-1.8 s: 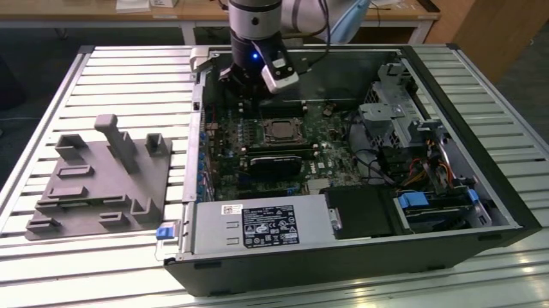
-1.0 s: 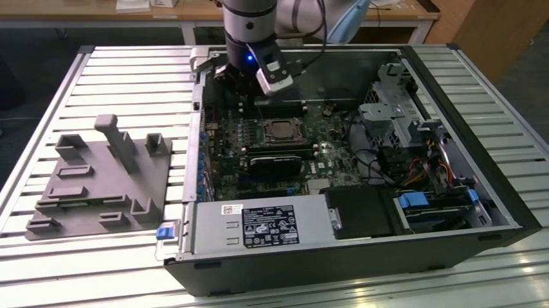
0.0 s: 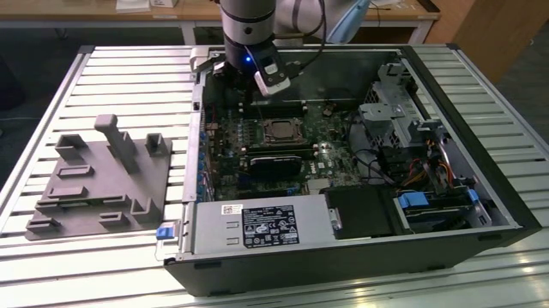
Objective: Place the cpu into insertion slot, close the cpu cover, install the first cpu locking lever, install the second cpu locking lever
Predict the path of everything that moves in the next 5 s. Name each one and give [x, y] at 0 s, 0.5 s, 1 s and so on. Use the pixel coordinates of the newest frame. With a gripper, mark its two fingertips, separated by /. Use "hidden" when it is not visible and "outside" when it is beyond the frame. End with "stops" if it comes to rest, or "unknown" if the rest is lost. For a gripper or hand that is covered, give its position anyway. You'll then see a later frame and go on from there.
metal cpu locking lever: [260, 112] [260, 112] [262, 112] [268, 112] [274, 113] stops
gripper: [250, 104]/[250, 104] [250, 105]/[250, 105] [251, 106]/[251, 106] [256, 106]/[255, 106] [263, 105]/[263, 105] [270, 106]/[270, 106] [271, 106]/[270, 106] [273, 107]/[273, 107] [277, 107]/[277, 107] [281, 107]/[281, 107] [284, 107]/[283, 107]

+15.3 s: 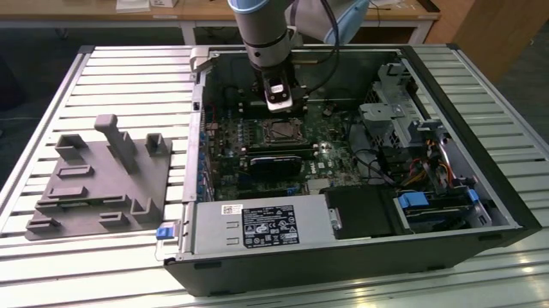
gripper: [286, 120]/[285, 120] [286, 119]/[285, 119] [286, 117]/[286, 117] [286, 115]/[286, 115] [286, 115]/[286, 115] [284, 118]/[284, 118] [285, 121]/[284, 121] [285, 124]/[285, 124] [285, 127]/[285, 127] [283, 131]/[283, 131] [283, 131]/[283, 131]

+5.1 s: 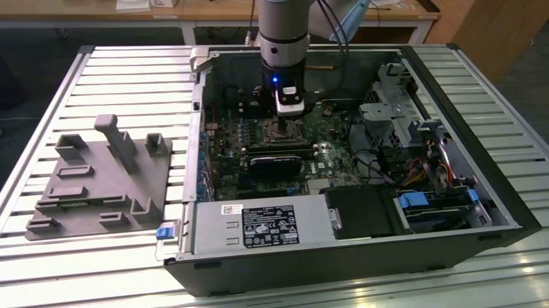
gripper: [283, 131]/[283, 131] [283, 130]/[283, 130] [283, 127]/[283, 127] [284, 124]/[284, 124] [284, 120]/[284, 120] [284, 120]/[284, 120] [285, 121]/[285, 121] stops

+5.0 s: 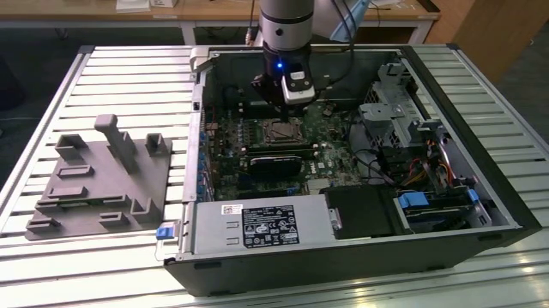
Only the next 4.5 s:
gripper: [286, 124]/[285, 124] [286, 128]/[286, 128] [287, 131]/[286, 131] [286, 134]/[286, 134] [285, 138]/[285, 137] [283, 140]/[282, 140] [280, 142]/[280, 142] [277, 144]/[277, 144] stops

